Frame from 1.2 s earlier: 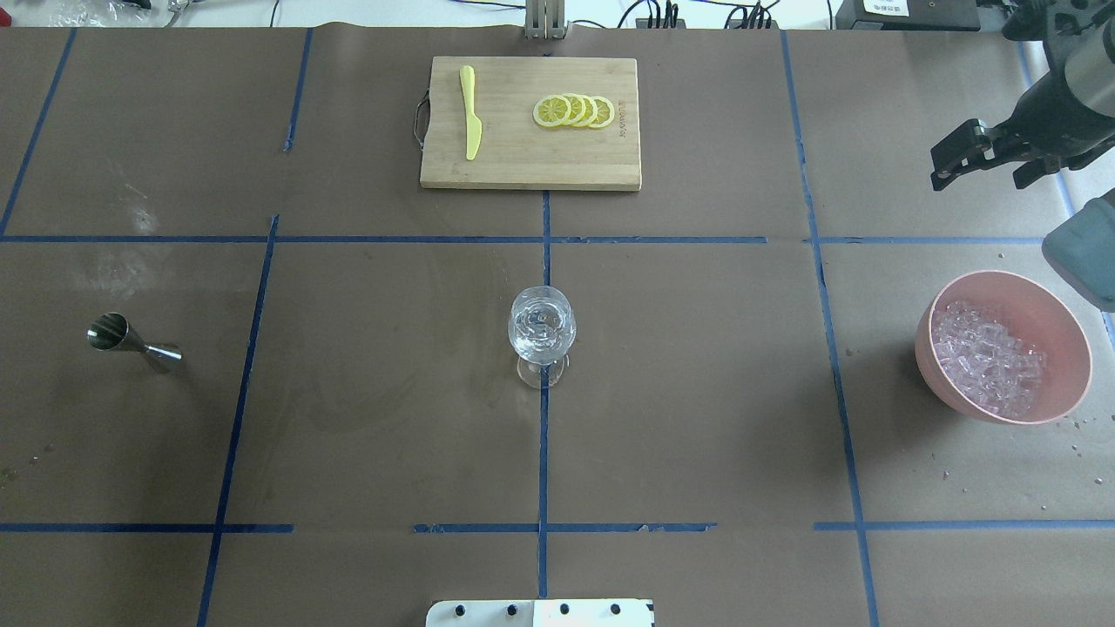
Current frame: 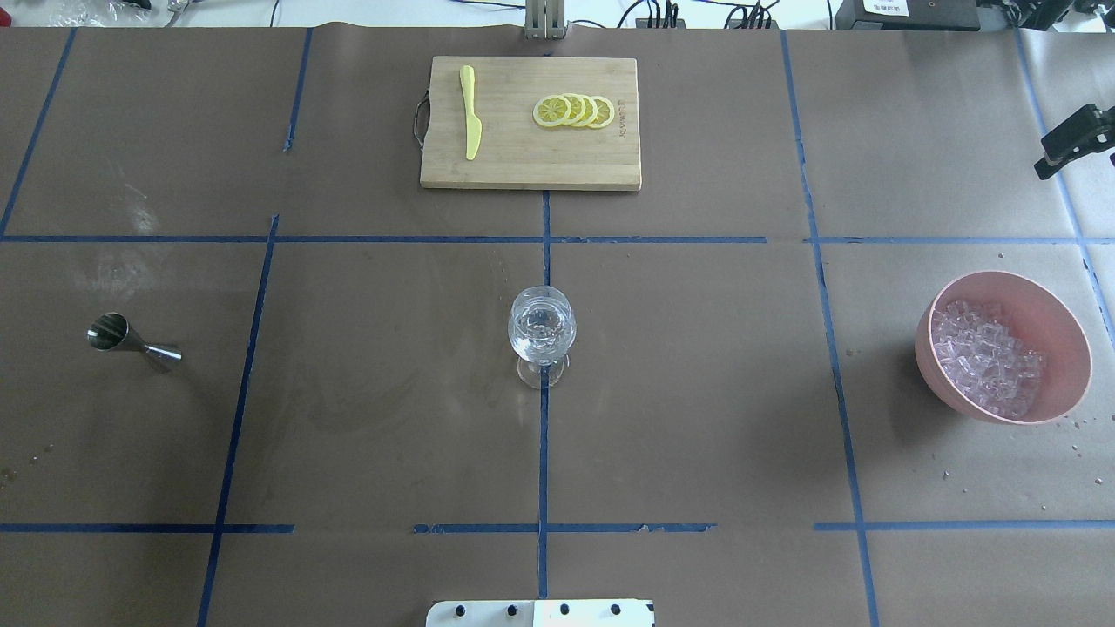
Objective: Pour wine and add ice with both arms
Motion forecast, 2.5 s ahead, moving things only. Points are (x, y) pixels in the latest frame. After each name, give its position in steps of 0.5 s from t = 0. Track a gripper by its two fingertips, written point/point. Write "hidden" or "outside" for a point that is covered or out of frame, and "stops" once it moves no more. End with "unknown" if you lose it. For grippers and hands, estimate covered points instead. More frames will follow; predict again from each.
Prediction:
robot's right gripper: (1039, 177)/(1107, 169) (1089, 189)/outside outside stops

